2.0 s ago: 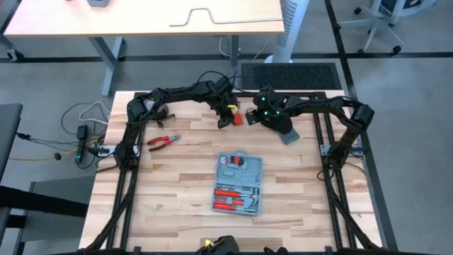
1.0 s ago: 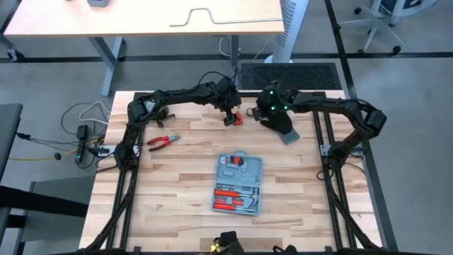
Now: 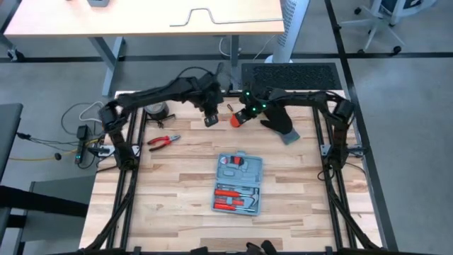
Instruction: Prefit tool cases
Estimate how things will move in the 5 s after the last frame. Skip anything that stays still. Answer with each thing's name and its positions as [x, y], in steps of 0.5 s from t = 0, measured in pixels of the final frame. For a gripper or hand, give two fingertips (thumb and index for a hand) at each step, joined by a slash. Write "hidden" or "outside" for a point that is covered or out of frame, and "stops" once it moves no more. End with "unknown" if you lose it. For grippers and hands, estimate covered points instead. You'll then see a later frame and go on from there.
red tape measure: [236, 120] [233, 130] [228, 137] stops
left gripper: [218, 110]/[212, 115] [202, 118]/[195, 123] [208, 124]/[203, 131] [219, 131]/[217, 141] [225, 132]/[222, 143] [229, 132]/[224, 143] [232, 132]/[227, 142] stops
right gripper: [236, 115]/[241, 124] [231, 125]/[238, 133] [228, 123]/[236, 131] [242, 120]/[249, 130] [250, 120]/[254, 130] [255, 121]/[256, 130] [260, 122]/[258, 130] stops

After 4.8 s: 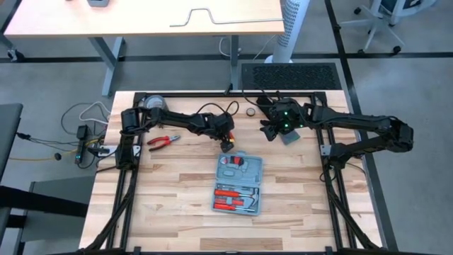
red tape measure: [227, 137] [231, 142] [239, 155] [241, 160] [242, 158] [243, 158] [244, 162] [248, 165] [252, 167] stops
left gripper: [231, 133]/[226, 142] [234, 138]/[229, 147] [242, 151]/[236, 159] [244, 155]/[238, 164] [245, 154]/[240, 163] [246, 154]/[243, 164] [248, 158]/[245, 168] [251, 161]/[249, 171] [255, 162]/[252, 172] [255, 162]/[251, 172] [255, 161]/[249, 170]
right gripper: [260, 122]/[260, 129] [260, 122]/[262, 129] [260, 123]/[261, 140] [268, 138]/[267, 148] [275, 144]/[273, 151] [278, 144]/[275, 151] stops

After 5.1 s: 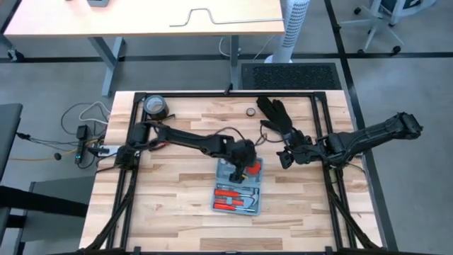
red tape measure: [253, 167] [263, 174] [262, 175] [262, 176] [261, 176] [261, 168] [268, 158] stops
blue-grey tool case: [238, 183] [243, 187] [243, 187] [243, 187] [243, 188] [246, 183] [253, 175] stops
left gripper: [255, 161]/[248, 169] [263, 167]/[257, 176] [265, 168]/[259, 178] [266, 170]/[260, 180] [266, 171]/[259, 180] [264, 164]/[258, 173] [264, 155]/[258, 164] [263, 155]/[257, 165] [262, 156]/[256, 166] [260, 154]/[254, 164] [258, 156]/[254, 165]
right gripper: [279, 147]/[276, 153] [280, 147]/[277, 153] [280, 147]/[277, 153] [280, 147]/[277, 153] [280, 147]/[277, 153] [280, 147]/[277, 153] [278, 148]/[276, 154] [272, 151]/[269, 158] [265, 154]/[263, 162] [265, 158]/[263, 165] [257, 156]/[256, 159]

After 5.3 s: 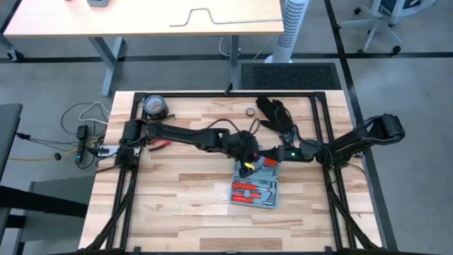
left gripper: [258, 156]/[254, 165] [247, 157]/[243, 167] [242, 158]/[239, 168] [242, 159]/[239, 169] [243, 155]/[239, 165] [244, 149]/[239, 158] [245, 143]/[240, 152] [259, 149]/[254, 156] [267, 151]/[262, 158] [267, 153]/[263, 160] [263, 152]/[258, 158]
right gripper: [257, 152]/[256, 154] [248, 154]/[248, 156] [246, 155]/[246, 157] [251, 154]/[251, 156] [256, 154]/[256, 157] [258, 155]/[258, 158] [260, 157]/[260, 159] [269, 157]/[269, 160] [271, 157]/[271, 160] [267, 159]/[267, 162] [265, 159]/[265, 162]

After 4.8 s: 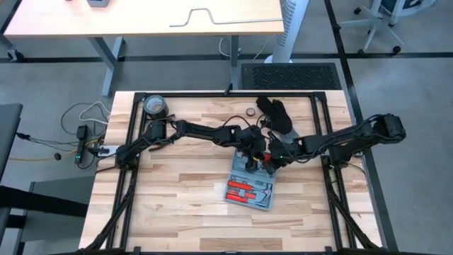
red tape measure: [268, 160] [268, 161] [268, 161] [266, 161] [254, 160] [249, 160] stops
blue-grey tool case: [251, 178] [251, 178] [251, 178] [249, 178] [241, 180] [238, 180] stops
left gripper: [265, 155]/[260, 162] [257, 148]/[252, 154] [237, 152]/[232, 159] [229, 168]/[227, 176] [221, 174]/[219, 183] [215, 167]/[213, 176] [224, 133]/[220, 140] [244, 115]/[239, 124] [252, 109]/[246, 117] stops
right gripper: [263, 161]/[263, 164] [270, 157]/[270, 161] [280, 161]/[280, 165] [273, 171]/[273, 175] [263, 170]/[263, 174] [266, 163]/[266, 166] [268, 152]/[268, 155] [266, 148]/[266, 151] [262, 143]/[262, 145] [260, 140]/[260, 142] [259, 139]/[259, 141]

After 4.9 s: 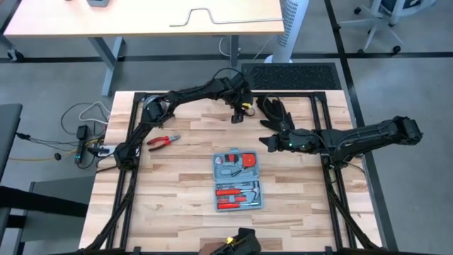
small black tape roll: [251, 112] [251, 112] [251, 112] [251, 112] [251, 112] [251, 112] [251, 112] [251, 112] [244, 117] [234, 127] [223, 136]
left gripper: [253, 108]/[248, 116] [252, 100]/[247, 107] [248, 88]/[236, 97] [247, 84]/[229, 95] [244, 91]/[236, 103] [236, 90]/[231, 111] [232, 85]/[228, 103] [229, 95]/[224, 104] [222, 107]/[216, 114] [217, 116]/[211, 124] [211, 125]/[205, 133]
right gripper: [259, 138]/[259, 140] [259, 140]/[259, 142] [259, 140]/[259, 142] [260, 140]/[260, 142] [261, 140]/[261, 142] [263, 131]/[262, 138] [255, 113]/[255, 122] [252, 107]/[253, 116] [246, 112]/[249, 121] [236, 121]/[240, 129] [226, 130]/[232, 137]
human hand on the left: [229, 250]/[224, 243] [230, 249]/[225, 242] outside [240, 248]/[230, 243] outside outside outside outside outside outside outside

